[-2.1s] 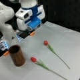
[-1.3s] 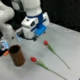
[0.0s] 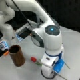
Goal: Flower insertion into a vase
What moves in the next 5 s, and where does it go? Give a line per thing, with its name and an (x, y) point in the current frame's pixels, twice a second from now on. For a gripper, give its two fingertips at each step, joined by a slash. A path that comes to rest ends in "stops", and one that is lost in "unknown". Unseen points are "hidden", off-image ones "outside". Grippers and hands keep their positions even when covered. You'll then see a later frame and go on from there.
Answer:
red tulip: (48, 68) (48, 68) (48, 68) (48, 68) (48, 68) (49, 68) (49, 65) (50, 59) (49, 53) (46, 48) (42, 43)
gripper: (52, 73)/(58, 63) (50, 75)/(56, 66) (47, 75)/(53, 66) (47, 75)/(53, 66) (48, 74)/(53, 66) (51, 70)/(52, 69) (52, 67)/(52, 67) (51, 60)/(51, 60) (51, 54)/(51, 54) (51, 49)/(51, 49) (43, 44)/(44, 44)

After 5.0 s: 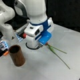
red tulip: (42, 43) (24, 39) (12, 39) (3, 39) (0, 40) (0, 40) (0, 39) (0, 37) (1, 36) (1, 37) (2, 38)
gripper: (43, 44)/(44, 44) (26, 41)/(26, 41) (13, 40)/(13, 40) (3, 41)/(3, 41) outside outside outside outside outside outside outside/(0, 35)

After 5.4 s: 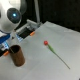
red tulip: (2, 39) (5, 40) (7, 41) (10, 43) (12, 43) (16, 44) (21, 45) (22, 45) stops
gripper: outside (2, 38)/(2, 37) (7, 41)/(7, 41) (10, 44)/(10, 44) (8, 46)/(14, 41) (12, 47)/(21, 40) (21, 50)/(31, 42) (29, 48)/(38, 40) (38, 44)/(47, 38) (45, 43)/(54, 37) (49, 45)/(57, 39)

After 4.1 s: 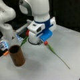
gripper: (40, 44)/(49, 37) (46, 43)/(55, 37) (49, 46)/(57, 40) (51, 48)/(58, 41) (52, 52)/(59, 45) (53, 55)/(60, 49) (54, 59)/(60, 52) (54, 59)/(60, 53) (54, 60)/(60, 54) (56, 58)/(60, 55) (58, 56)/(58, 56)

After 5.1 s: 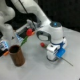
red tulip: (22, 45) (22, 45) (22, 45) (22, 45) (18, 45) (19, 49) (19, 49) (19, 50) (18, 50) stops
red tulip: (56, 54) (54, 48) (53, 43) (47, 37) (37, 34) (27, 30) (21, 31) (10, 33) (5, 33) (3, 32) (2, 32)
gripper: (58, 56)/(59, 56) (57, 50)/(58, 50) (55, 45)/(56, 45) (50, 39)/(50, 39) (40, 36)/(40, 36) (30, 32)/(30, 32) (24, 33)/(24, 33) (12, 36)/(12, 35) (8, 36)/(8, 35) (5, 36)/(6, 36) (3, 37)/(3, 37)

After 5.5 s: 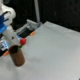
red tulip: (18, 50) (18, 50) (18, 50) (18, 50) (18, 51) (18, 51) (18, 51) (18, 52) stops
red tulip: (1, 32) (4, 32) (5, 36) (6, 38) (7, 40) (7, 42) (8, 43) (8, 44) (8, 44) stops
gripper: (1, 33)/(1, 33) (3, 32)/(3, 32) (4, 35)/(4, 35) (3, 35)/(3, 35) (5, 39)/(5, 39) (8, 43)/(8, 43) (9, 45)/(9, 45) (8, 47)/(11, 44) (6, 49)/(14, 42) stops

